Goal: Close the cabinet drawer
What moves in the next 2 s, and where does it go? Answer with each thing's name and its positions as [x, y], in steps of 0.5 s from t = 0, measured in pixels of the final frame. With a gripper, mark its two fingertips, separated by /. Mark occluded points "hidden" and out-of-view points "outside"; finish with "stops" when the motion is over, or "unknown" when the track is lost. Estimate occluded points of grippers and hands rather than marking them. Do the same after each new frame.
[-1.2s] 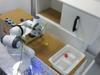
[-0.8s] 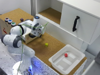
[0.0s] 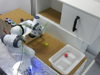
wooden drawer with black handle: [29, 34] [27, 33] [25, 31] [23, 29] [22, 28]
gripper: [39, 33]/[38, 32] [37, 32]/[36, 32] [34, 30]/[33, 29] [30, 28]/[29, 27] [29, 26]/[26, 24]

